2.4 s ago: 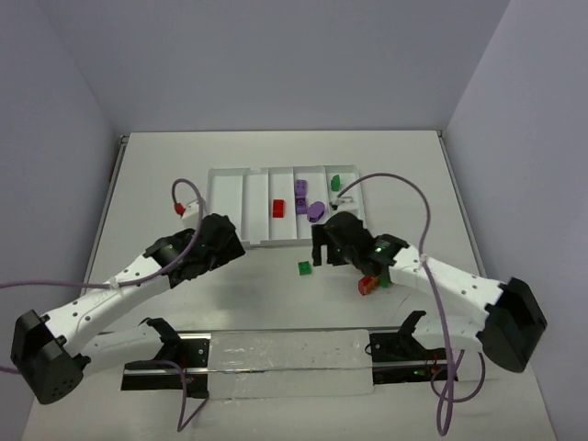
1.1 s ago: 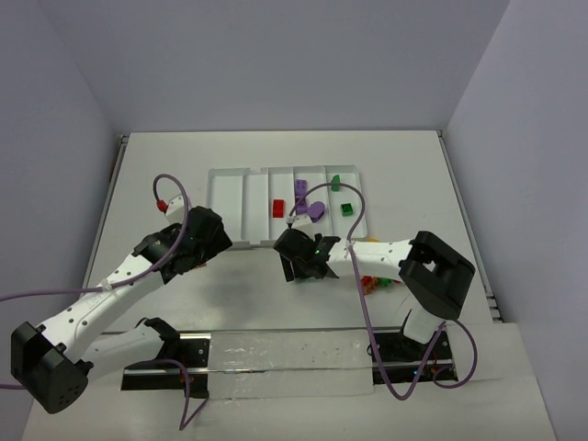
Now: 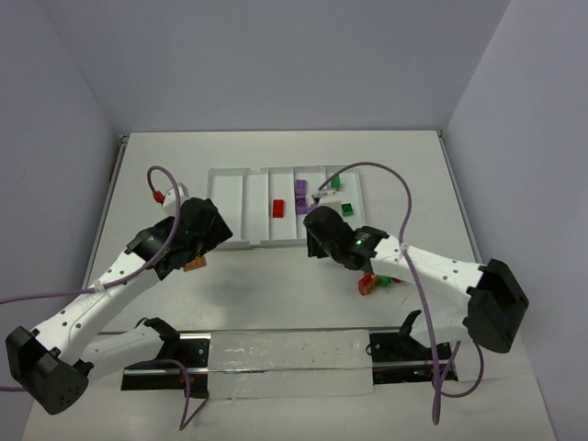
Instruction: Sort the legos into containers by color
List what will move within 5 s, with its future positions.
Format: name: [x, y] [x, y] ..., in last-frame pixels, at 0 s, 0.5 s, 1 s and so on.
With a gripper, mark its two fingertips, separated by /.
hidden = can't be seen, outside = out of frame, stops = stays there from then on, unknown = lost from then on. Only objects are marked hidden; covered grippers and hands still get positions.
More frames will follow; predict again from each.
brown rectangular brick: [194, 264] [194, 264] [194, 264] [194, 264] [190, 263] [186, 263] [210, 230] [247, 186] [254, 200] [259, 209] [259, 209]
robot's left gripper: [199, 245]/[226, 229] [183, 246]/[204, 224] [189, 264]/[203, 242] [189, 276]/[195, 251] [189, 279]/[193, 258] [184, 270]/[186, 262] [184, 214]/[190, 206] [242, 184]/[251, 181] [243, 197]/[264, 194] [258, 195]/[286, 192] [264, 189]/[292, 185]
robot's right gripper: [310, 243]/[322, 241] [342, 212]/[354, 213] [332, 204]/[359, 207] [340, 194]/[368, 198] [339, 202]/[367, 205] [338, 202]/[365, 206] [339, 204]/[366, 207] [345, 204]/[372, 209] [349, 221]/[377, 226] [360, 242]/[387, 248] [360, 240]/[384, 248]

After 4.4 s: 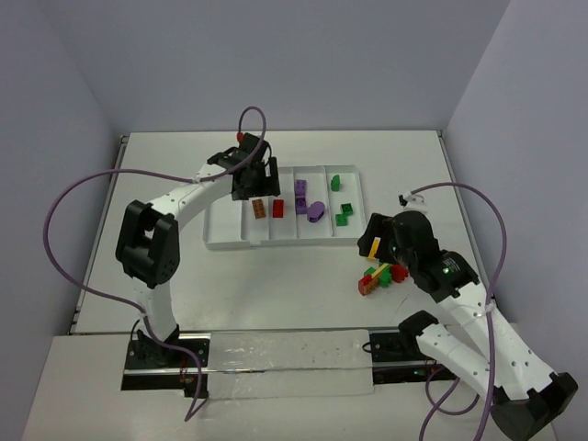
robot's left gripper: [249, 198]/[276, 194] [267, 187]/[294, 183] [255, 188]/[284, 183] [253, 191]/[281, 186] [249, 190]/[278, 185] [247, 192]/[276, 186] [284, 224]/[312, 226] stops
robot's right gripper: [359, 241]/[387, 247] [358, 243]/[382, 250] [358, 246]/[380, 253] [362, 246]/[373, 249] [365, 234]/[374, 237] [358, 237]/[374, 241] [374, 241]/[397, 252] [369, 241]/[388, 253] [369, 237]/[382, 252] [373, 237]/[385, 255] [374, 242]/[387, 261]

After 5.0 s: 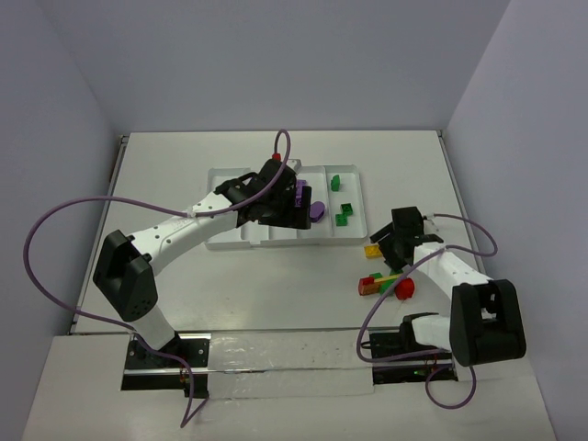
yellow rectangular brick: [374, 251] [373, 249] [377, 252] [369, 235] [312, 257] [290, 280] [287, 280] [284, 279] [281, 272] [256, 226] [219, 188]
robot's left gripper: [282, 223]/[309, 226] [282, 223]/[309, 226] [281, 222]/[308, 224] [252, 207]/[279, 202] [220, 223]/[246, 212] [227, 254]/[253, 244] [242, 262]/[268, 255] [272, 270]/[298, 267] [279, 276]/[289, 275] [241, 212]/[251, 209] [212, 186]/[221, 182]
robot's right gripper: [374, 242]/[387, 261] [375, 238]/[386, 253] [382, 243]/[389, 252] [380, 219]/[390, 227] [304, 245]/[316, 248] [279, 269]/[302, 269] [306, 224]/[333, 229] [360, 214]/[386, 224] [362, 215]/[388, 226] [363, 214]/[390, 225] [360, 232]/[385, 243]

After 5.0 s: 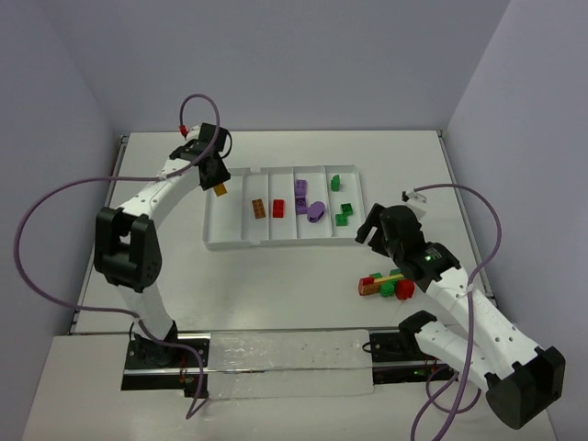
yellow rectangular brick: [219, 187] [229, 196] stops
multicolored lego assembly: [387, 285] [387, 285] [387, 285] [387, 287] [385, 287] [379, 290] [376, 291] [376, 291] [376, 291] [353, 281] [342, 275]
small green square brick: [387, 290] [387, 290] [387, 290] [388, 292] [385, 292] [380, 295] [378, 296] [378, 296] [378, 296] [356, 286] [345, 281]
robot's left gripper: [212, 184]/[221, 180] [212, 194]/[233, 186] [221, 174]/[244, 165] [221, 176]/[244, 166] [220, 178]/[243, 168] [220, 182]/[243, 173] [222, 184]/[244, 175] [222, 186]/[244, 177] [222, 186]/[244, 177] [224, 189]/[246, 180] [261, 230]/[284, 228]
robot's right gripper: [360, 230]/[385, 241] [356, 249]/[382, 259] [345, 268]/[372, 274] [348, 268]/[375, 275] [347, 275]/[373, 281] [342, 282]/[365, 285] [355, 273]/[382, 281] [378, 267]/[402, 285] [379, 271]/[403, 289] [354, 265]/[379, 278] [341, 249]/[367, 260]

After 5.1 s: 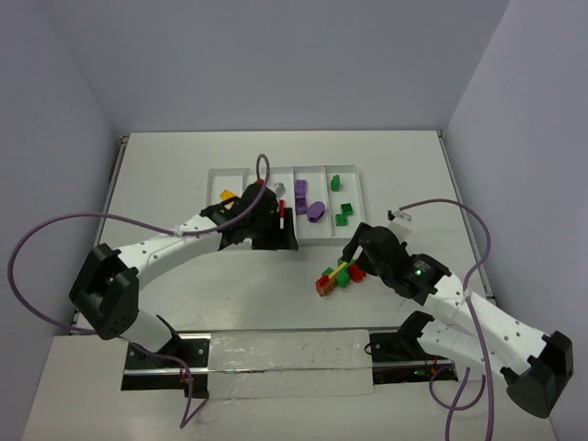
multicolored lego assembly: [341, 275] [341, 274] [341, 273] [340, 270] [337, 265] [337, 265] [337, 265] [340, 265] [352, 271] stops
robot's left gripper: [276, 247]/[296, 247] [305, 277]/[322, 284] [306, 276]/[323, 283] [308, 273]/[324, 280] [307, 273]/[324, 280] [308, 272]/[324, 279] [307, 271]/[324, 278] [306, 269]/[323, 277] [320, 263]/[335, 269] [325, 266]/[340, 269] [328, 273]/[342, 274]
robot's right gripper: [346, 250]/[371, 260] [348, 267]/[370, 282] [339, 278]/[355, 295] [336, 261]/[343, 278] [336, 260]/[343, 277] [333, 260]/[341, 278] [332, 260]/[338, 273] [336, 263]/[340, 271] [349, 271]/[355, 279] [351, 269]/[357, 276] [352, 268]/[358, 276]

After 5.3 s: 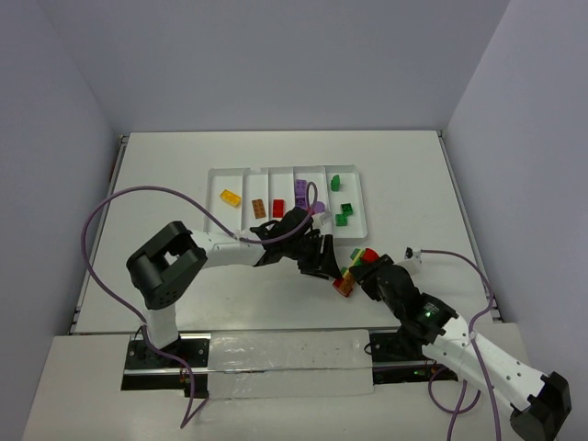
multicolored lego assembly: [356, 271] [354, 270] [351, 269] [346, 268] [341, 268] [335, 266] [330, 261] [330, 257] [329, 255] [329, 254] [334, 254]
small green square brick: hidden hidden hidden hidden [349, 271] hidden [340, 279] stops
robot's left gripper: [329, 277]/[341, 277] [331, 279]/[340, 279] [334, 279]/[340, 279] [333, 280]/[338, 279] [324, 277]/[329, 277] [321, 278]/[326, 277] [315, 271]/[321, 270] [314, 268]/[320, 268] stops
robot's right gripper: [351, 269]/[358, 276] [351, 268]/[357, 276] [347, 266]/[353, 274] [347, 268]/[352, 276] [347, 265]/[351, 273] [347, 272]/[352, 280] [344, 270]/[356, 285] [330, 259]/[345, 271] [322, 257]/[335, 267] [318, 255]/[330, 264] [320, 254]/[326, 260]

